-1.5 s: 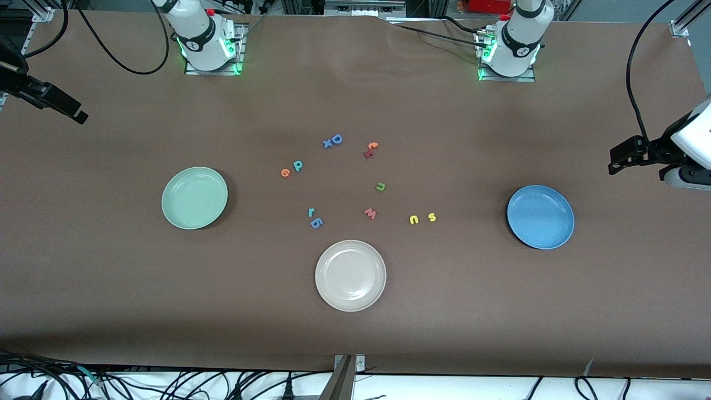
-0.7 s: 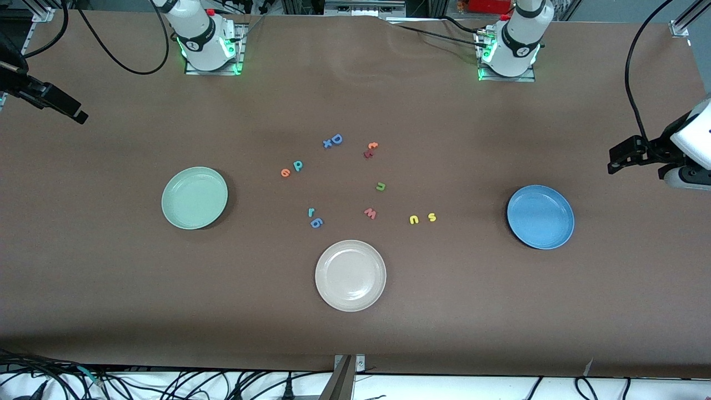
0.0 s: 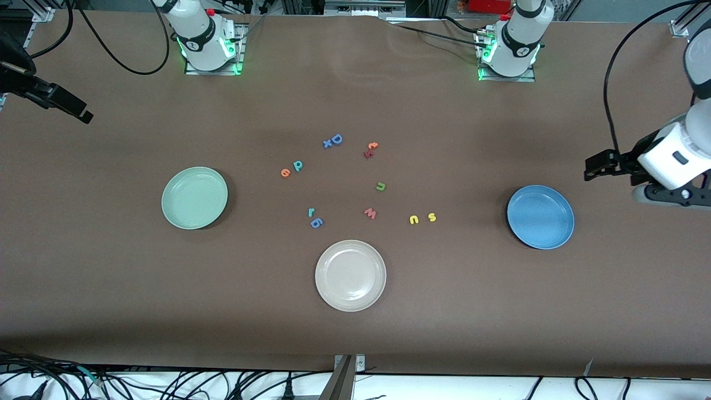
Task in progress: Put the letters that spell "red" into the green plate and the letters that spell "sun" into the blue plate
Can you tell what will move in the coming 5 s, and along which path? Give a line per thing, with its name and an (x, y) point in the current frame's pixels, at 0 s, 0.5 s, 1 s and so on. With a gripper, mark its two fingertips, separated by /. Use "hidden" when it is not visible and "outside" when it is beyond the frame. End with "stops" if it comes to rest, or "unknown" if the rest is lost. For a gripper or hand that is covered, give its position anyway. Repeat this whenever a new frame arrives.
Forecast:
robot's left gripper: (587, 176)/(630, 180) (539, 186)/(577, 190) (490, 196)/(526, 199) (467, 210)/(499, 212) (443, 219)/(475, 221) (437, 226)/(468, 229) (431, 226)/(461, 228) (428, 229)/(457, 230) (419, 226)/(449, 227) (421, 220)/(451, 220) (422, 216)/(452, 216)
robot's right gripper: (52, 106)/(89, 120) (103, 106)/(139, 122) (196, 131)/(225, 149) (241, 152)/(264, 169) (265, 154)/(285, 169) (266, 158)/(287, 172) (271, 161)/(291, 176) (276, 165)/(292, 177) (280, 170)/(289, 176) (279, 173)/(287, 178) (264, 182)/(272, 189)

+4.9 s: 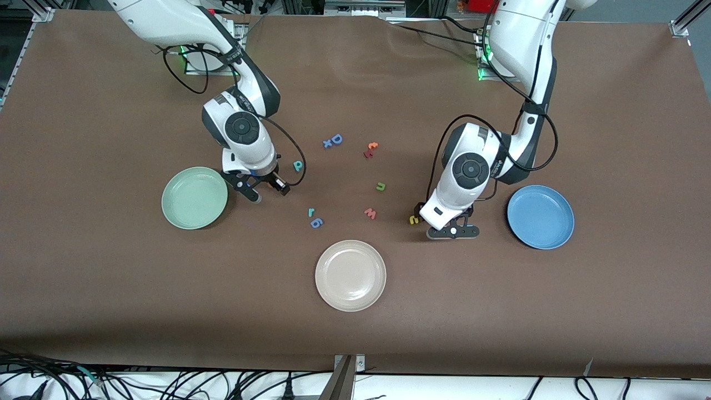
robot's left gripper: (423, 217)/(453, 216) (421, 216)/(450, 216) (421, 215)/(450, 215) (422, 216)/(450, 216) (423, 217)/(449, 218) (425, 218)/(444, 218) (424, 217)/(438, 217) (427, 218)/(434, 217) (427, 220)/(434, 219) (438, 215)/(446, 214) (480, 212)/(488, 213)
robot's right gripper: (269, 181)/(277, 188) (231, 191)/(240, 197) (201, 195)/(211, 200) (203, 189)/(226, 202) (257, 175)/(276, 192) (288, 163)/(306, 180) (289, 157)/(306, 172) (290, 157)/(305, 171) (288, 162)/(299, 171) (290, 160)/(302, 171) (295, 162)/(302, 168)

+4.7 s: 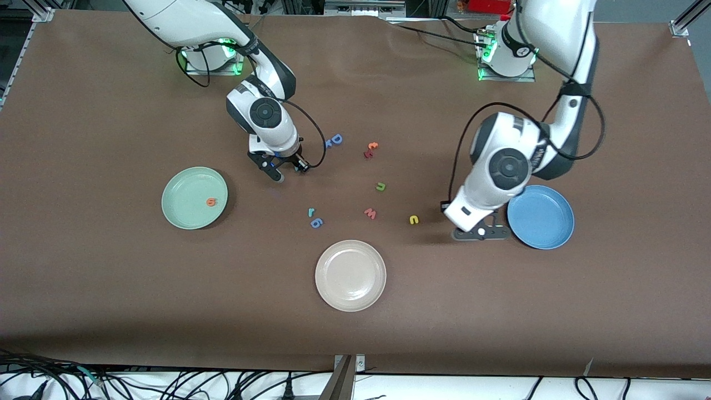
teal letter d: hidden (297, 168) (260, 179) hidden hidden hidden hidden hidden (193, 198) stops
robot's left gripper: (454, 214)/(461, 214) (498, 214)/(507, 214) (523, 212)/(531, 213) (528, 209)/(536, 210) (533, 210)/(541, 211) (536, 212)/(546, 214) (503, 213)/(532, 217) (437, 212)/(467, 214) (421, 219)/(450, 220) (404, 215)/(433, 216) (401, 214)/(429, 216)
robot's right gripper: (292, 159)/(303, 170) (295, 162)/(301, 168) (258, 174)/(265, 180) (196, 179)/(205, 184) (182, 189)/(190, 193) (175, 187)/(194, 196) (206, 181)/(229, 199) (263, 194)/(286, 210) (286, 202)/(309, 216) (295, 198)/(317, 213) (294, 198)/(316, 212)

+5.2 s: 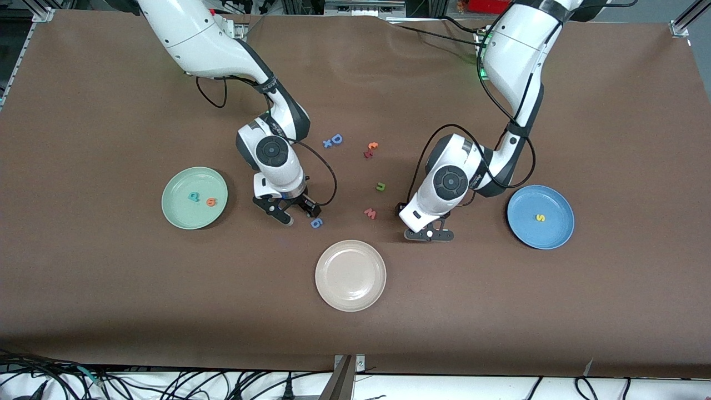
robot's left gripper: (403, 215)/(429, 216) (406, 216)/(427, 217) (406, 218)/(426, 219) (408, 221)/(423, 222) (413, 223)/(421, 223) (413, 223)/(421, 223) (422, 224)/(431, 225) (462, 215)/(471, 216) (502, 210)/(512, 212) (517, 209)/(526, 212) (522, 207)/(530, 209)
robot's right gripper: (292, 200)/(313, 214) (296, 206)/(308, 214) (300, 207)/(308, 213) (302, 208)/(307, 211) (266, 204)/(271, 208) (196, 188)/(202, 191) (190, 193)/(196, 195) (181, 189)/(199, 197) (146, 161)/(175, 174) (104, 131)/(140, 148) (51, 119)/(93, 133)

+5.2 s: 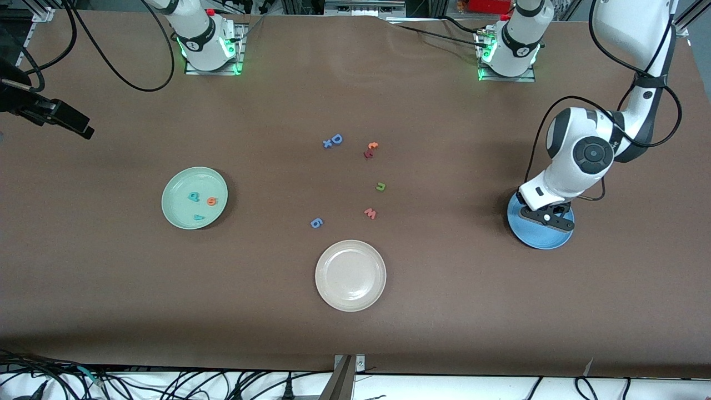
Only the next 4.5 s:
robot's left gripper: (527, 207)/(535, 210) (549, 211)/(559, 215) (523, 207)/(552, 214) (439, 196)/(469, 201) (394, 198)/(424, 202) (370, 188)/(398, 191) (371, 188)/(398, 190) (366, 188)/(393, 190) (365, 187)/(391, 189) (368, 189)/(387, 190)
robot's right gripper: (47, 122)/(89, 134) (47, 131)/(90, 142) (48, 131)/(92, 142) (50, 132)/(93, 143) (51, 133)/(94, 144) (48, 134)/(90, 146) (36, 133)/(81, 147) stops

